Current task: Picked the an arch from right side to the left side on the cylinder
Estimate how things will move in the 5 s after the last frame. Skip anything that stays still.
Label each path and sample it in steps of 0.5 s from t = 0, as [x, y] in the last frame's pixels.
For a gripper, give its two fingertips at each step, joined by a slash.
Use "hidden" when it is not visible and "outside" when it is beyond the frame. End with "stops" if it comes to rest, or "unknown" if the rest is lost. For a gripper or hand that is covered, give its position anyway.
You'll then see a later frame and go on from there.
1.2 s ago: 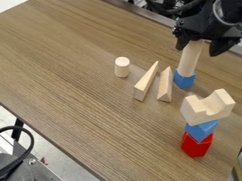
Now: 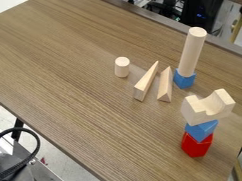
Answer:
wooden arch block: [208, 108] [208, 108] [208, 108] [208, 108] [208, 108] [208, 108] [207, 109] [208, 109] [206, 72] [166, 23] [134, 20]
black robot gripper: outside outside outside [149, 89]/[195, 92] [157, 103]/[201, 101] [165, 117]/[208, 110] [175, 121]/[206, 114] [186, 122]/[206, 117] [185, 86]/[203, 80] [149, 38]/[165, 29] [121, 34]/[135, 25]

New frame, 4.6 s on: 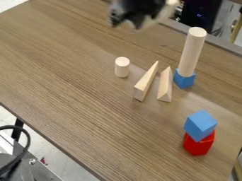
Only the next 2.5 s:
wooden arch block: [154, 12] [130, 22] [119, 27] [125, 33] [131, 43] [127, 51]
black robot gripper: [138, 28]/[154, 18] [117, 35]/[131, 27] [106, 38]/[119, 31] [109, 37]/[123, 35] [112, 44]/[126, 44] [109, 49]/[122, 50]

